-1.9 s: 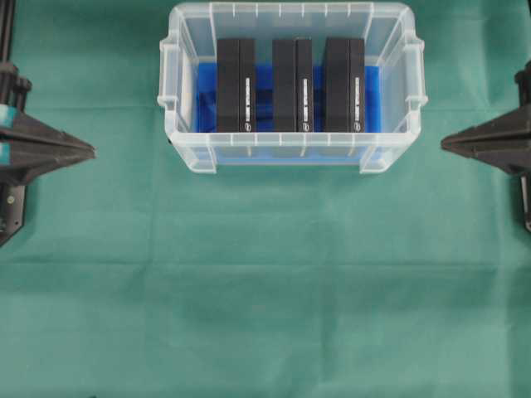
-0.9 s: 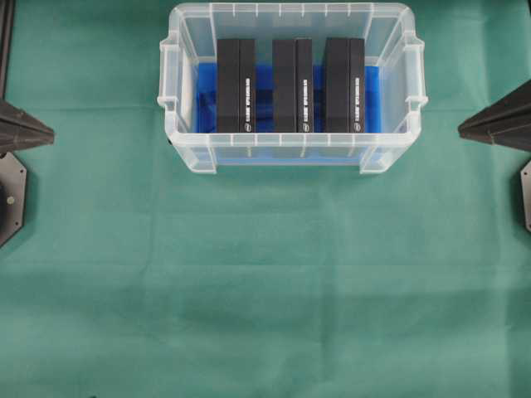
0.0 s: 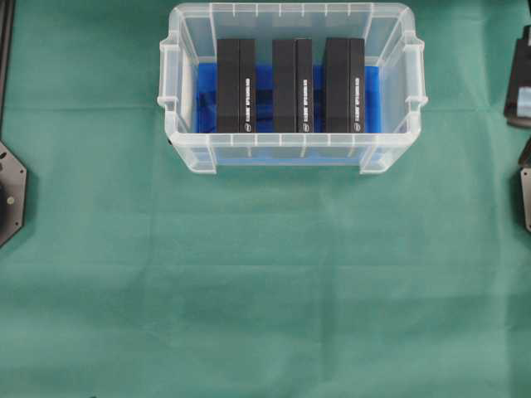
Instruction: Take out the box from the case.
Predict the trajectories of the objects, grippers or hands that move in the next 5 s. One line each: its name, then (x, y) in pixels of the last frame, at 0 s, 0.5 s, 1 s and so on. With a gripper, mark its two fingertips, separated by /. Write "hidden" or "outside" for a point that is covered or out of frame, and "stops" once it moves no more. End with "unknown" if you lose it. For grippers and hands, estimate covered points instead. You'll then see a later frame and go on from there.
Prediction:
robot's left gripper: outside (1, 166)/(1, 166) (11, 157)/(12, 157) (6, 91)/(7, 91) (1, 79)/(3, 79) outside/(34, 85) stops
robot's right gripper: (527, 162)/(528, 159) outside outside outside outside (514, 71)/outside (504, 62)/outside (502, 61)/outside (464, 54)/outside (400, 56)/(467, 57) (322, 52)/(388, 52)

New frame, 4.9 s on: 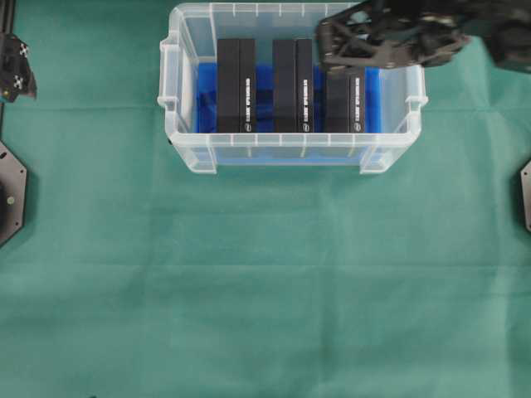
robot's right gripper: (336, 51)/(402, 51) (274, 54)/(339, 55) (259, 57)/(324, 58) (261, 57)/(326, 58) (261, 57)/(326, 58) (260, 61)/(324, 61) (260, 64)/(324, 63) (263, 67)/(325, 66) (266, 69)/(326, 68) (261, 74)/(319, 73) (263, 82)/(320, 80)

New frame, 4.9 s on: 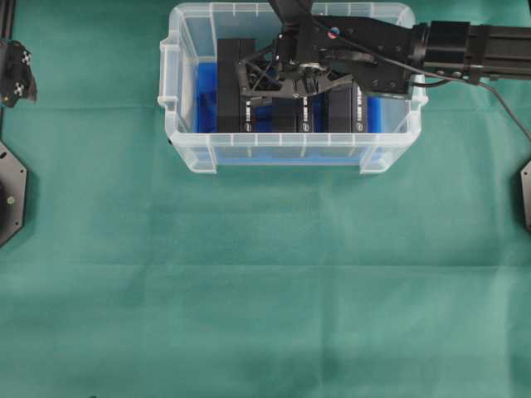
black camera box: (293, 87) (293, 87) (295, 88) (296, 84) (298, 70) (305, 52) (308, 43) (309, 42) (310, 47) (312, 80) (310, 148)
robot's right gripper: (263, 81)/(320, 79) (268, 82)/(314, 81) (271, 81)/(312, 83) (276, 70)/(319, 73) (273, 39)/(320, 44) (279, 13)/(330, 20) (282, 0)/(335, 8) (283, 0)/(336, 7) (284, 1)/(337, 8) (280, 29)/(334, 35) (272, 96)/(328, 101)

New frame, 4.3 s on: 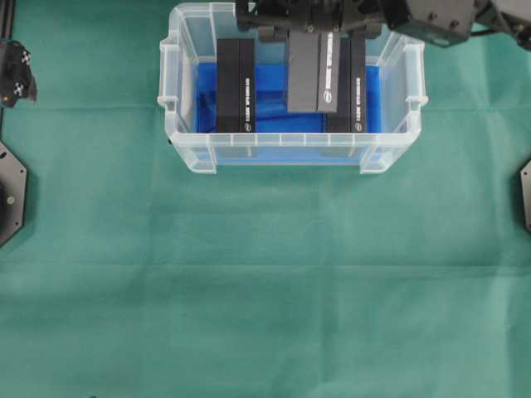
black camera box: (313, 54) (311, 121) (309, 189) (306, 245) (303, 258) (307, 261) (305, 277) (299, 277) (302, 281) (302, 280) (303, 276)
robot's right gripper: (285, 13)/(339, 19) (275, 67)/(330, 71) (274, 144)/(331, 148) (274, 228)/(334, 232) (272, 235)/(331, 238) (276, 235)/(335, 238) (273, 249)/(328, 251) (272, 256)/(320, 257) (279, 262)/(323, 264) stops

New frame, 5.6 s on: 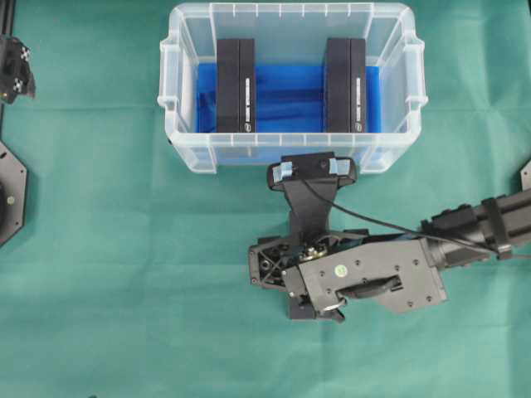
robot's left gripper: outside/(32, 84) outside/(32, 84) outside/(32, 84) outside/(30, 84) outside/(27, 84) outside/(19, 85) outside/(14, 85) outside/(16, 86) outside/(16, 83) outside/(13, 84) outside/(12, 85)
robot's right gripper: (285, 246)/(345, 249) (274, 248)/(335, 251) (282, 222)/(351, 229) (277, 217)/(348, 224) (303, 233)/(375, 237) (412, 254)/(486, 261) (463, 239)/outside (475, 138)/outside (476, 56)/outside stops

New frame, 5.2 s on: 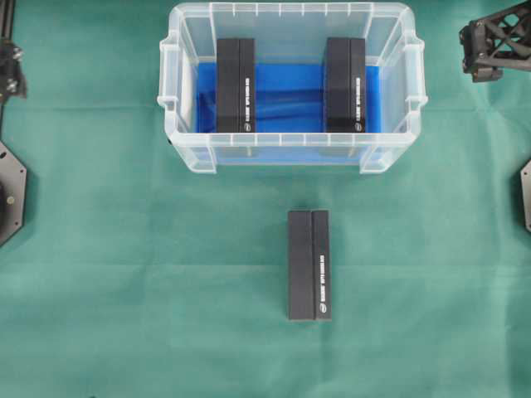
robot's left gripper: outside/(23, 86) (28, 73)/(88, 79) (107, 73)/(168, 80) (193, 68)/(254, 76) (201, 67)/(262, 76) (200, 67)/(261, 75) (200, 67)/(262, 75) (199, 67)/(260, 76) (202, 84)/(258, 92) (204, 85)/(257, 90) (210, 89)/(261, 95)
robot's right gripper: (473, 57)/outside (473, 57)/outside (473, 56)/outside (473, 56)/outside (470, 56)/outside (470, 56)/outside (470, 56)/outside (470, 56)/outside (471, 60)/outside (465, 60)/(529, 60) (459, 59)/(524, 59)

